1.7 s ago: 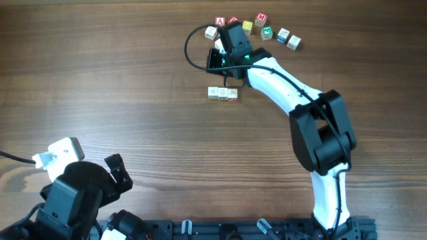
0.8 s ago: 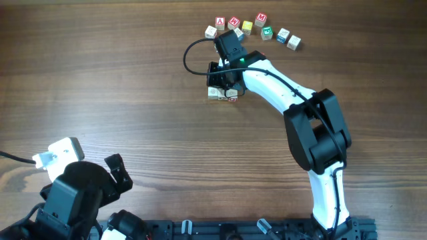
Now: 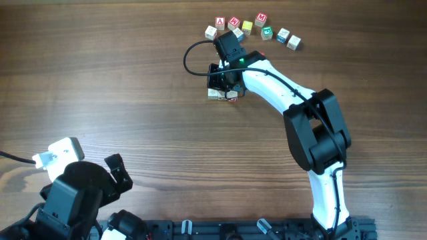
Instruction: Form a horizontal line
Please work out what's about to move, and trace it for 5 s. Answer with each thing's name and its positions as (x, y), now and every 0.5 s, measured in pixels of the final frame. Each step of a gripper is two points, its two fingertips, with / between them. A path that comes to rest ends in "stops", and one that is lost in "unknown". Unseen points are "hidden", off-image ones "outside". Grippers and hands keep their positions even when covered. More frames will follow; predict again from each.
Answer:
robot's right gripper: (213, 84)/(214, 84) (214, 84)/(214, 85) (221, 76)/(221, 76) (244, 79)/(244, 80) (240, 109)/(240, 109) (235, 108)/(235, 108) (233, 105)/(233, 105) (232, 102)/(232, 102) (231, 100)/(231, 100) (235, 109)/(235, 109) (195, 80)/(196, 80)

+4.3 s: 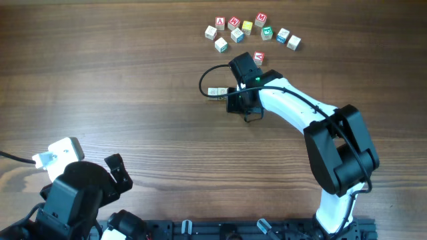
robot's right gripper: (235, 107)/(235, 107) (208, 84)/(208, 84) (194, 92)/(195, 92) (202, 94)/(203, 94) (205, 94)/(205, 94) (205, 93)/(205, 92) (207, 91)/(207, 91) (210, 78)/(210, 78) (247, 79)/(247, 79) (243, 91)/(243, 91) (241, 92)/(241, 92)

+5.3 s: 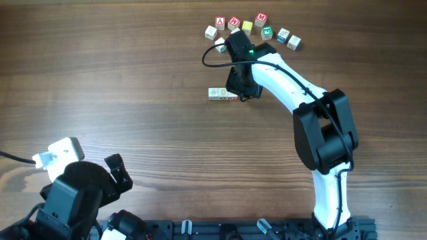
robot's left gripper: (77, 177)/(119, 158) (77, 177)/(119, 158) (77, 177)/(119, 158) (77, 177)/(119, 158) (77, 177)/(119, 158) (77, 177)/(119, 158) (101, 155)/(136, 145) (115, 129)/(150, 127) stops
robot's right gripper: (240, 92)/(241, 92) (255, 90)/(256, 90) (328, 40)/(375, 53) (368, 111)/(409, 124) (327, 117)/(358, 125) (323, 120)/(362, 123) stops

